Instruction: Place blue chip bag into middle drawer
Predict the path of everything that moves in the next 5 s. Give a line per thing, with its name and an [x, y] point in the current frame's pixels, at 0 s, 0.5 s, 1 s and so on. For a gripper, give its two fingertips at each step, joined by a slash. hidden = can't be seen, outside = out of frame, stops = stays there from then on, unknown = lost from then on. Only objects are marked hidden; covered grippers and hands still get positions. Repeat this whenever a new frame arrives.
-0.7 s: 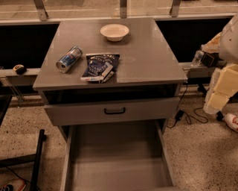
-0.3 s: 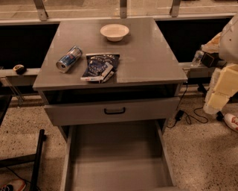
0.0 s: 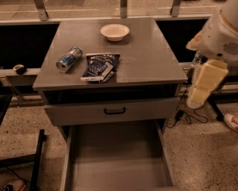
blue chip bag: [101, 68] [101, 68] [101, 68] [101, 68] [101, 68] [99, 69] [98, 73] [105, 82] [125, 96] [138, 112] [135, 135]
yellow-fingered robot gripper: [193, 106]/[192, 92] [144, 94]/[144, 77] [122, 90]/[122, 71] [112, 91]/[114, 69] [103, 93]/[105, 68] [99, 87]/[98, 71] [98, 85]/[96, 75] [105, 87]/[104, 80] [125, 97]/[123, 89] [137, 108]/[135, 101] [135, 133]/[133, 126]

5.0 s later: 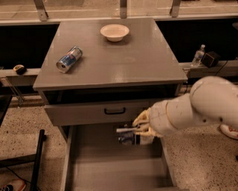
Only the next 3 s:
blue chip bag: [135, 135] [132, 144] [129, 149] [118, 155] [112, 159] [109, 163] [106, 166]
yellow-fingered robot gripper: [135, 133]/[133, 126] [133, 144]/[131, 136] [131, 148]/[128, 141] [121, 155]/[120, 148] [116, 160]/[115, 150] [114, 165]/[113, 150] [111, 170]/[110, 149]

